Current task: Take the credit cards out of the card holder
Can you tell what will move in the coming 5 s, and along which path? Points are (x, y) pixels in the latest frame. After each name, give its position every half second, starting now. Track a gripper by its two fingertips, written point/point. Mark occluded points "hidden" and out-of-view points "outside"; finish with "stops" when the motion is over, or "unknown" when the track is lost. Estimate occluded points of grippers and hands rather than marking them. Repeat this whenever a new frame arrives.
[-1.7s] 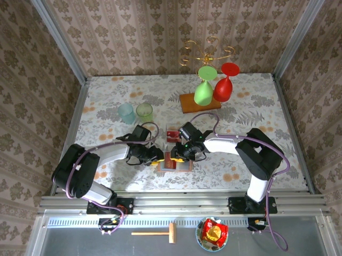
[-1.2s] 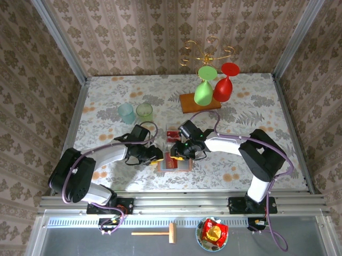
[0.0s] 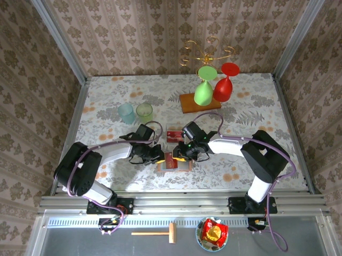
robot's right gripper: (174, 157)/(177, 158) (175, 158)/(178, 159) (176, 158)/(179, 160) (175, 159)/(176, 159) (179, 160)/(179, 160) (181, 159)/(182, 159) (172, 160)/(175, 161) (175, 160)/(179, 162) (176, 160)/(179, 161) (174, 159)/(177, 160) (171, 160)/(175, 161)

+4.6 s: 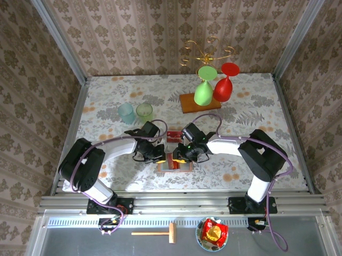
red credit card: (173, 161) (171, 161) (169, 162) (170, 161) (171, 161) (174, 161) (181, 161) stops
robot's left gripper: (164, 160)/(164, 160) (164, 160)/(164, 160) (163, 160)/(163, 160) (163, 161)/(163, 161) (163, 160)/(164, 160) (164, 160)/(164, 160) (164, 160)/(164, 160) (157, 158)/(162, 157) (156, 163)/(161, 161) stops
robot's right gripper: (174, 159)/(177, 160) (171, 160)/(174, 161) (174, 157)/(176, 158) (175, 161)/(177, 161) (174, 161)/(174, 161) (181, 159)/(181, 159) (184, 159)/(184, 159) (182, 158)/(182, 158) stops

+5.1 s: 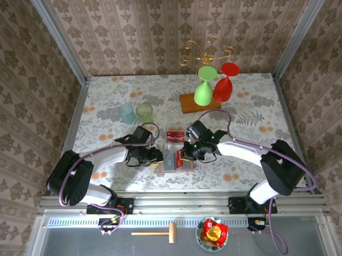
red credit card: (180, 159) (182, 145) (177, 137) stops
robot's left gripper: (158, 162)/(162, 160) (154, 154)/(158, 152) (145, 147)/(150, 144) (144, 147)/(148, 145) (145, 147)/(149, 144) (145, 147)/(150, 144) (148, 150)/(153, 148) (160, 156)/(161, 155) (160, 159)/(161, 159) stops
robot's right gripper: (182, 158)/(182, 158) (184, 144)/(184, 144) (180, 135)/(180, 135) (179, 132)/(179, 132) (178, 132)/(178, 132) (177, 134)/(177, 134) (176, 130)/(176, 127) (178, 137)/(180, 135) (180, 142)/(181, 142) (171, 157)/(173, 157) (169, 160)/(173, 161)

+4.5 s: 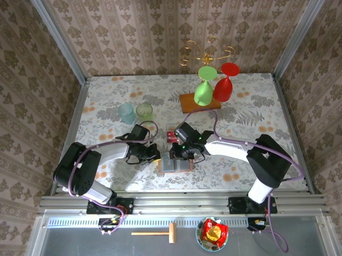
robot's left gripper: (160, 158)/(160, 158) (159, 157)/(159, 157) (159, 157)/(159, 157) (159, 157)/(159, 157) (160, 154)/(164, 153) (163, 156)/(167, 155) (167, 158)/(170, 156) (179, 153)/(184, 151) (183, 155)/(189, 153) (165, 153)/(171, 151) (159, 159)/(164, 156)
robot's right gripper: (171, 157)/(173, 157) (169, 160)/(173, 161) (169, 160)/(173, 161) (172, 160)/(175, 161) (173, 160)/(176, 161) (173, 160)/(175, 161) (174, 158)/(177, 160) (189, 148)/(193, 150) (191, 150)/(195, 151) (182, 155)/(184, 156) (171, 158)/(174, 158)

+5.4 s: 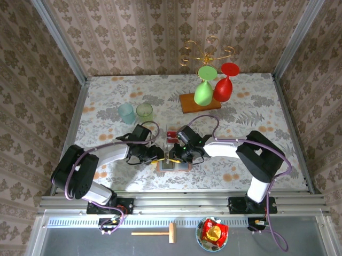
black credit card: (167, 161) (168, 161) (169, 161) (169, 161) (169, 161) (169, 161) (170, 160) (170, 160) (173, 159) (179, 159) (180, 158)
robot's right gripper: (170, 159)/(173, 160) (170, 159)/(173, 160) (171, 159)/(174, 160) (170, 157)/(173, 158) (173, 156)/(176, 157) (173, 157)/(175, 158) (173, 159)/(176, 160) (173, 159)/(174, 159) (178, 157)/(178, 158) (183, 158)/(183, 158) (183, 158)/(183, 158)

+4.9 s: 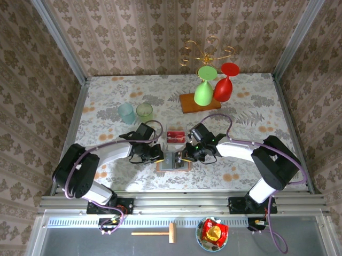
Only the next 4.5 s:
black credit card: (180, 159) (180, 153) (179, 146) (178, 135) (179, 126) stops
robot's left gripper: (162, 159)/(163, 159) (159, 149)/(160, 149) (151, 141)/(153, 140) (145, 139)/(147, 138) (142, 141)/(144, 140) stops
robot's right gripper: (183, 158)/(183, 158) (183, 155)/(183, 155) (181, 144)/(181, 144) (179, 132)/(179, 132) (180, 124)/(180, 124) (180, 122)/(180, 122) (178, 123)/(178, 123) (176, 124)/(176, 124) (176, 126)/(176, 126) (175, 127)/(175, 124)

